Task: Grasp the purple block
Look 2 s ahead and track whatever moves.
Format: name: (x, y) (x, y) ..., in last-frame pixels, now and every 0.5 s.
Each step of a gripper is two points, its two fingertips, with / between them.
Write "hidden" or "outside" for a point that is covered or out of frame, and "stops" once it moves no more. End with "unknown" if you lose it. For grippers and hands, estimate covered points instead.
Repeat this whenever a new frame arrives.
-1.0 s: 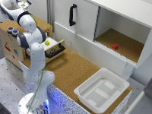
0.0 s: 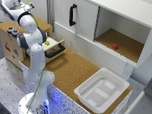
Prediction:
gripper: (24, 20)/(16, 23) (33, 22)/(25, 25) (38, 27)/(30, 30) (41, 30)/(33, 34) (42, 35)/(35, 38)

